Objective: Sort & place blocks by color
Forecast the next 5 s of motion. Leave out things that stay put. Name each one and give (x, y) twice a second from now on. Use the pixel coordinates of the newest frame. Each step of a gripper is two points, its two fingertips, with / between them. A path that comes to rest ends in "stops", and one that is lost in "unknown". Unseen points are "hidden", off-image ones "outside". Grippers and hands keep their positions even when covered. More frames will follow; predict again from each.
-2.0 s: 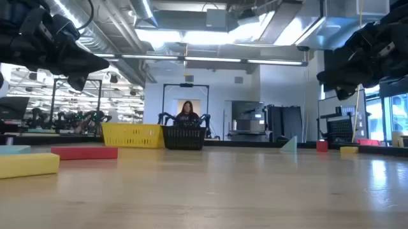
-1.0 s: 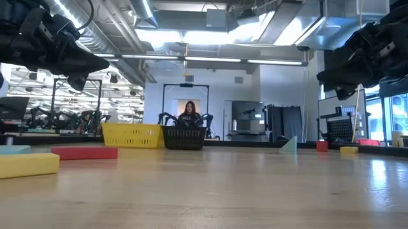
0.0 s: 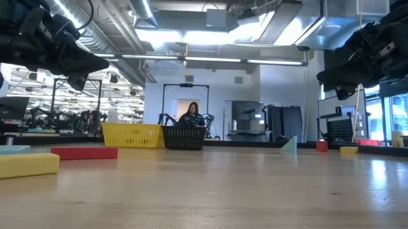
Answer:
robot's left gripper: (109, 65)/(109, 65) (109, 65)/(109, 65) (109, 65)/(109, 65) (118, 30)/(117, 27) (145, 27)/(145, 10) (149, 13)/outside (148, 10)/outside (147, 11)/outside (147, 11)/outside (119, 54)/(120, 34) (89, 122)/(96, 119)
robot's right gripper: (317, 79)/(317, 79) (317, 79)/(317, 79) (317, 79)/(317, 79) (317, 79)/(317, 79) (317, 79)/(317, 79) (314, 33)/(313, 35) outside outside outside/(292, 4) outside/(292, 3) outside/(293, 8)

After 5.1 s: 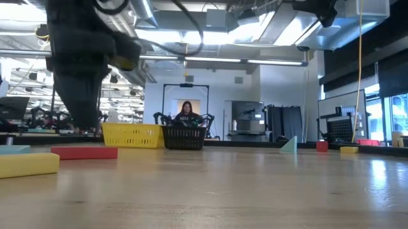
long red block: (84, 153) (84, 153) (84, 153) (132, 89) (178, 16) (180, 25) (172, 54) (152, 97) (138, 125) hidden hidden
robot's left gripper: (89, 129)/(95, 128) (92, 142)/(97, 144) (86, 155)/(89, 159) (131, 97)/(131, 96) (188, 7)/(188, 0) outside (180, 43)/(183, 40) (136, 117)/(138, 117) (135, 128)/(137, 129) (147, 96)/(154, 91) outside
robot's right gripper: outside/(293, 8) outside/(293, 9) outside/(293, 9) outside/(293, 10) outside/(277, 13) outside outside/(264, 5) outside/(264, 14) stops

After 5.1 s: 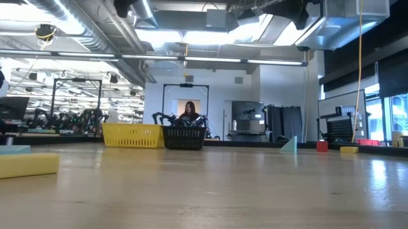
light blue triangular block: (290, 145) (290, 145) (290, 145) (290, 145) (291, 140) (294, 126) (297, 113) (259, 39) (239, 10) (220, 53) (201, 95)
robot's right gripper: outside/(263, 11) outside/(266, 23) (284, 110)/(304, 115) (282, 132)/(303, 136) (278, 146)/(298, 150) (286, 147)/(296, 148) (294, 103)/(294, 103) (255, 20)/(255, 20) (242, 5)/(242, 5) (197, 65)/(197, 65) (194, 120)/(194, 120)

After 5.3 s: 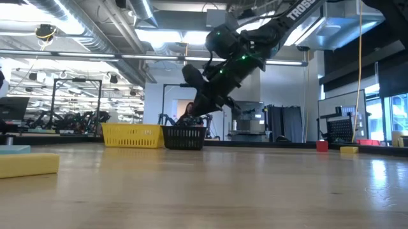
red cube: (322, 146) (322, 146) (322, 146) (322, 146) (322, 146) (322, 146) (319, 143) (290, 99) (245, 25) (228, 0) hidden
robot's left gripper: outside outside outside outside outside outside outside outside (160, 1)/outside outside outside
robot's right gripper: (190, 113)/(194, 115) (229, 72)/(239, 78) outside/(267, 8) (294, 72)/(309, 74) (314, 125)/(331, 126) (313, 139)/(330, 142) (315, 149)/(328, 150) (275, 107)/(279, 111) (245, 8)/(244, 18) outside outside

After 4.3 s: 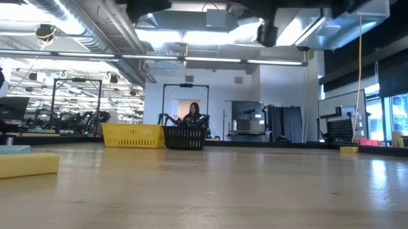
red cube: (228, 0) hidden hidden hidden hidden (155, 4) (143, 8) (140, 45) (138, 83) (135, 113) hidden
robot's left gripper: (172, 3)/outside outside outside outside outside (163, 6)/outside outside outside (143, 57)/(147, 54) (136, 122)/(142, 120) (132, 128)/(142, 127)
robot's right gripper: outside outside outside outside outside/(230, 5) (265, 13)/(268, 36) outside/(255, 5) stops

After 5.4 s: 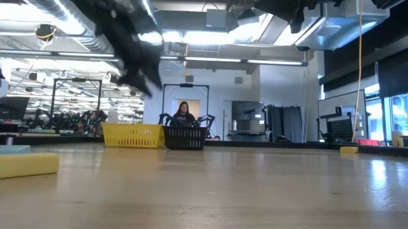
light blue block: hidden hidden hidden hidden hidden hidden hidden hidden (297, 37) hidden (208, 57)
robot's left gripper: (153, 93)/(162, 86) (154, 6)/outside outside outside outside outside outside outside outside stops
robot's right gripper: outside/(255, 5) outside/(255, 5) outside/(255, 5) outside/(260, 19) outside outside outside outside (266, 5)/(268, 21) outside (209, 52)/(214, 61)

